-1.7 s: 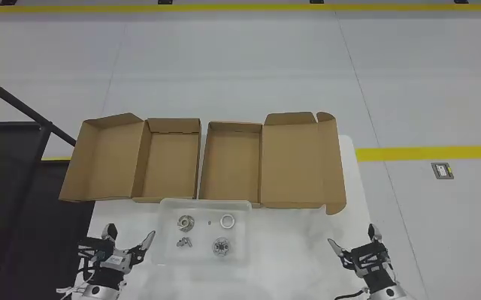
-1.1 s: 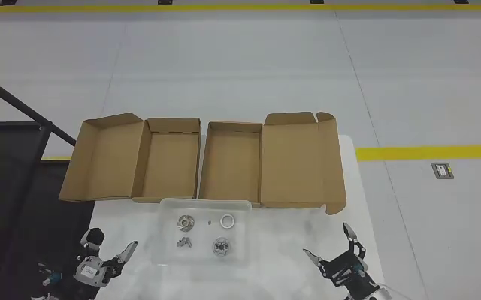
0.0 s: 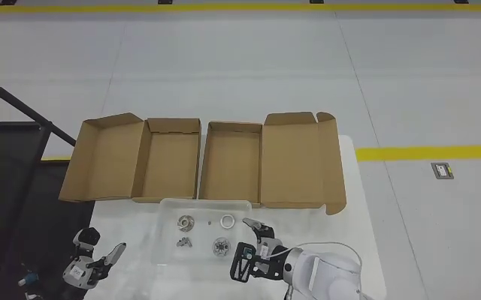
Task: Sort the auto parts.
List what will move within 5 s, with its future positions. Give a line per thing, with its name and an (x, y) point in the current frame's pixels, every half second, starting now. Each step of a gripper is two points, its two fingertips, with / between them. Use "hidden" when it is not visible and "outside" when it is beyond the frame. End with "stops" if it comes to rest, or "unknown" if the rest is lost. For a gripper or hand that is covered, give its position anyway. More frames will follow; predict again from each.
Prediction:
slotted silver metal hub: (221, 247) (221, 247) (221, 247) (221, 247) (217, 245) (213, 238) (207, 211) (210, 194) (216, 161) (222, 159) (228, 165)
robot's right gripper: (233, 270)/(249, 216) (220, 267)/(224, 215) (223, 263)/(223, 215) (224, 263)/(222, 223) (219, 254)/(218, 234) (215, 251)/(214, 231) (201, 226)/(204, 203) (202, 220)/(206, 197) (207, 160)/(219, 146) (226, 173)/(239, 163) (228, 175)/(240, 165)

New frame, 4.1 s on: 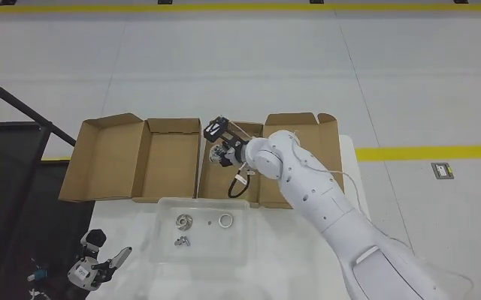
slotted silver metal hub: (217, 154) (223, 160) (229, 166) (233, 171) stops
robot's right gripper: (213, 161)/(225, 148) (227, 175)/(240, 165) (228, 175)/(240, 165) (228, 175)/(240, 165) (220, 182)/(249, 160) (203, 177)/(228, 147) (212, 256)/(223, 202) (210, 256)/(219, 204) (208, 245)/(218, 206) (216, 242)/(222, 219) (218, 238)/(224, 218)

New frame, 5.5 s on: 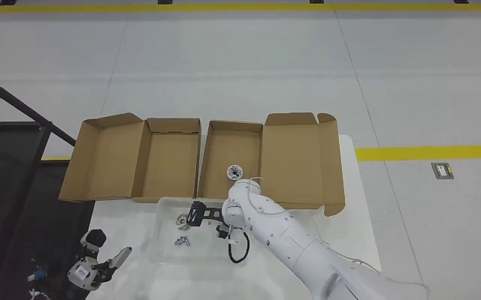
robot's right gripper: (218, 240)/(224, 219) (215, 243)/(220, 220) (214, 246)/(220, 221) (209, 254)/(211, 227) (215, 234)/(220, 211) (219, 230)/(224, 210) (217, 229)/(225, 210) (218, 233)/(226, 216) (219, 234)/(226, 216) (217, 242)/(232, 208) (213, 241)/(230, 203)

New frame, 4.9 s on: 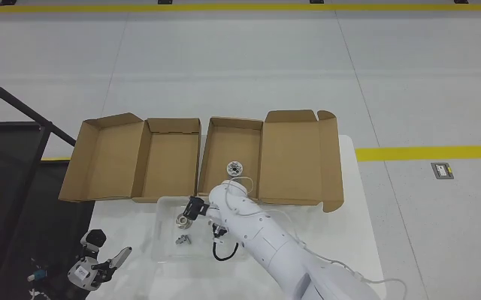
white ring: hidden hidden hidden (220, 223) (219, 223) (219, 223) (218, 223) (204, 223) (199, 220) (198, 217) (203, 185)
robot's right gripper: (214, 243)/(231, 205) (210, 239)/(226, 204) (212, 228)/(222, 210) (220, 231)/(230, 216) (219, 226)/(230, 211) (218, 226)/(228, 211) (218, 225)/(225, 214) (207, 219)/(207, 218) (199, 210)/(199, 210) (201, 212)/(202, 211) (195, 161)/(195, 161)

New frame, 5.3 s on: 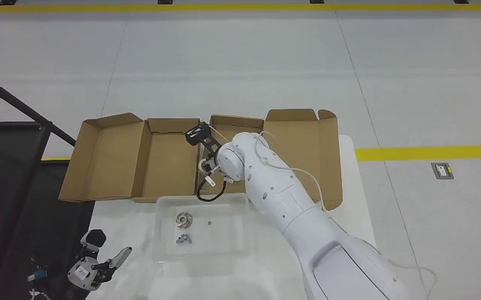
white ring: (205, 166) (205, 166) (213, 169) hidden hidden hidden hidden hidden (228, 181) stops
robot's left gripper: (98, 230)/(132, 253) (98, 230)/(132, 253) (98, 230)/(132, 253) (98, 230)/(132, 253) (98, 230)/(132, 253) (98, 229)/(133, 251) (99, 228)/(135, 252) (117, 229)/(152, 262) (125, 215)/(165, 248) (141, 208)/(173, 249) (154, 212)/(175, 257)
robot's right gripper: (209, 163)/(210, 163) (209, 163)/(210, 163) (218, 167)/(219, 167) (214, 178)/(225, 172) (211, 174)/(222, 168) (189, 174)/(199, 163) (186, 191)/(194, 175) (203, 221)/(223, 182) (209, 246)/(227, 190) (228, 278)/(239, 218) (228, 278)/(239, 218)

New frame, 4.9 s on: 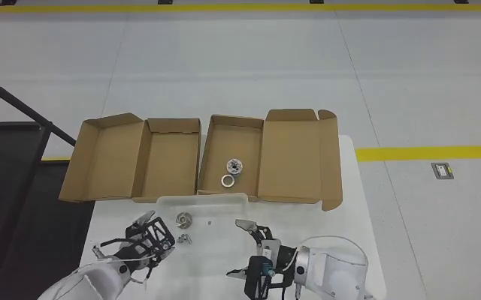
metal impeller: (184, 220) (184, 220) (184, 220) (184, 220) (184, 220) (184, 220) (185, 220) (183, 212) (174, 194) (165, 177) (159, 167)
robot's left gripper: (149, 211)/(175, 254) (171, 207)/(181, 252) (181, 210)/(189, 245) (184, 210)/(190, 230) (180, 212)/(186, 231) (183, 209)/(189, 228) (185, 214)/(188, 223) (193, 215)/(195, 223) (168, 189)/(172, 197) (154, 176)/(160, 183) (161, 154)/(166, 159)

